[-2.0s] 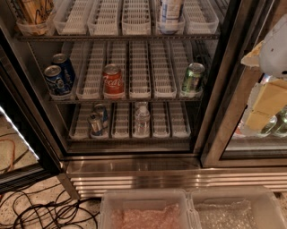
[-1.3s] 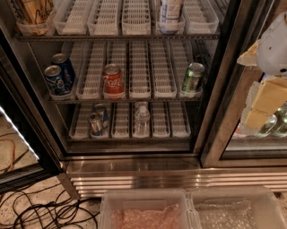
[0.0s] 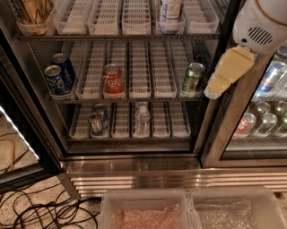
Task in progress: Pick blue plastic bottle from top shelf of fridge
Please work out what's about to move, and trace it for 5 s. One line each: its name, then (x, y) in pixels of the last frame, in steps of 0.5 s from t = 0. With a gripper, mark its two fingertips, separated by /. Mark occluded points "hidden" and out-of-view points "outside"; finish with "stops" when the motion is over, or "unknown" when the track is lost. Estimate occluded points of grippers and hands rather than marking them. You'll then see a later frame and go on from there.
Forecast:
robot gripper with yellow fingers: (209, 95)/(230, 48) (197, 91)/(224, 50) (182, 77)/(214, 45) (180, 73)/(213, 42) (174, 62)/(206, 36) (165, 48)/(198, 28) (164, 44)/(197, 25) (156, 36)/(190, 20) (156, 26)/(187, 14) (161, 16)/(187, 8) (159, 10)/(185, 4)

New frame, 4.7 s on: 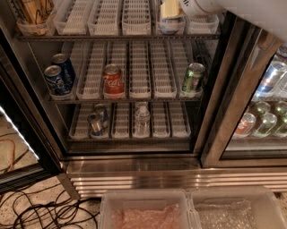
blue and white plastic bottle: (170, 12) (170, 12) (170, 12) (170, 12) (170, 12) (170, 12) (171, 12) (172, 12) (173, 10) (173, 6) (173, 3)
robot gripper with yellow fingers: (162, 12)/(187, 6) (157, 9)/(185, 3) (155, 4)/(185, 0) (154, 2)/(185, 0) (155, 0)/(186, 0) (157, 0)/(186, 0) (159, 0)/(186, 0) (161, 0)/(185, 0) stops

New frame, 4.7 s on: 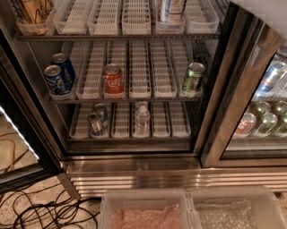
blue and white plastic bottle: (173, 5) (173, 2) (174, 1) (175, 1) (182, 7) (182, 13) (180, 27) (179, 40) (179, 48) (178, 55) (174, 64)
robot gripper with yellow fingers: (163, 0)/(187, 0) (163, 0)/(187, 0) (164, 0)/(188, 0) (164, 0)/(190, 0) (169, 0)/(198, 0) (168, 3)/(197, 5) (167, 16)/(196, 19) (165, 29)/(195, 33) (165, 36)/(195, 41) (164, 43)/(193, 48) (161, 52)/(190, 59)

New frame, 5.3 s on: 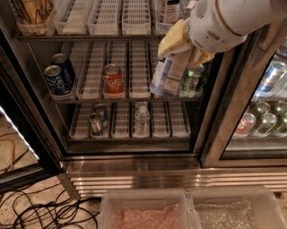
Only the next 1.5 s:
blue and white plastic bottle: (172, 71) (162, 94) (160, 106) (161, 111)
robot gripper with yellow fingers: (160, 58)/(188, 67) (151, 78)/(178, 93) (150, 90)/(177, 106) (151, 94)/(178, 110)

